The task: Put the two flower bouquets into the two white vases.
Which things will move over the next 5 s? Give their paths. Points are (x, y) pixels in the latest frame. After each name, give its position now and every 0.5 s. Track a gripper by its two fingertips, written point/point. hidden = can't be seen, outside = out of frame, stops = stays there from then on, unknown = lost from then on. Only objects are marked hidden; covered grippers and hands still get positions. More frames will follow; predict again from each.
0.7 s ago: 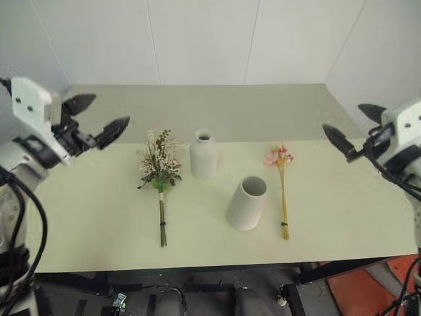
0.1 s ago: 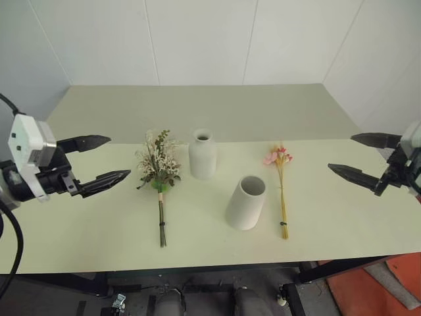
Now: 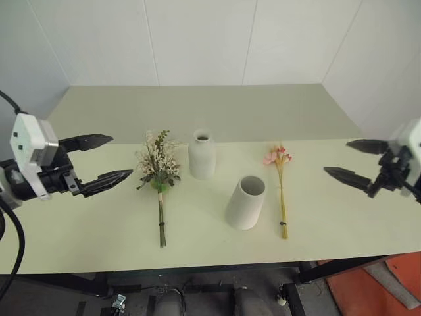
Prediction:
wheat bouquet with pink and red flowers: (282, 183) (282, 183) (283, 183) (286, 182) (300, 127) (307, 52) (287, 62) (262, 105) (246, 132) (242, 135) (245, 136)
left gripper: (113, 138)/(134, 171) (125, 140)/(144, 173) (132, 141)/(151, 175) (132, 142)/(151, 176) (145, 144)/(158, 178) (148, 143)/(161, 177) (149, 143)/(163, 176) (150, 143)/(164, 176) (145, 147)/(159, 177) (146, 165)/(160, 181) (159, 189)/(167, 192)
right gripper: (346, 144)/(324, 168) (306, 169)/(294, 179) (282, 184)/(278, 186) (283, 183)/(281, 186) (299, 132)/(297, 135) (300, 64)/(297, 66) (278, 84)/(275, 87) (264, 124)/(260, 129) (280, 144)/(272, 156) (299, 141)/(288, 160) (299, 136)/(290, 156)

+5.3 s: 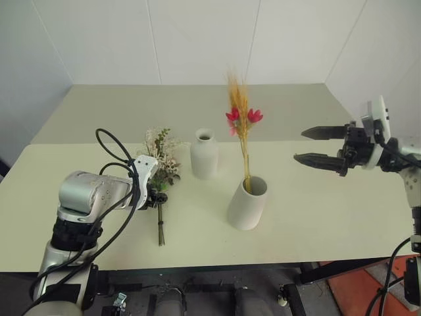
leafy bouquet with cream sprigs and roses: (160, 176) (147, 167) (160, 115) (186, 69) (206, 46) (206, 50) (206, 54) (205, 56) (208, 61) (213, 67) (219, 71)
left gripper: (162, 196)/(166, 198) (137, 185)/(143, 187) (155, 138)/(161, 140) (186, 94)/(191, 95) (208, 70)/(214, 72) (208, 77)/(213, 78) (207, 83)/(213, 84) (206, 83)/(212, 84) (209, 86)/(215, 87) (212, 91)/(218, 92) (180, 103)/(192, 111)

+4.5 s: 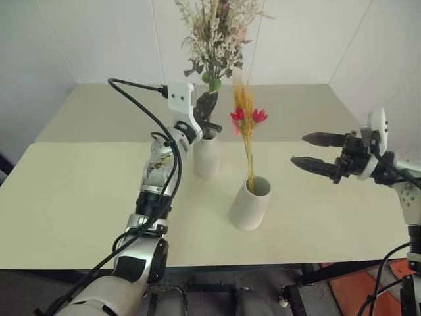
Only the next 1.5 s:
leafy bouquet with cream sprigs and roses: (213, 67) (219, 71) (225, 75) (228, 77)
left gripper: (212, 91)/(218, 92) (180, 103)/(192, 111) (147, 115)/(166, 130) (118, 136)/(138, 160)
right gripper: (301, 138)/(291, 159) (302, 140)/(292, 162) (303, 143)/(293, 164) (307, 149)/(296, 171)

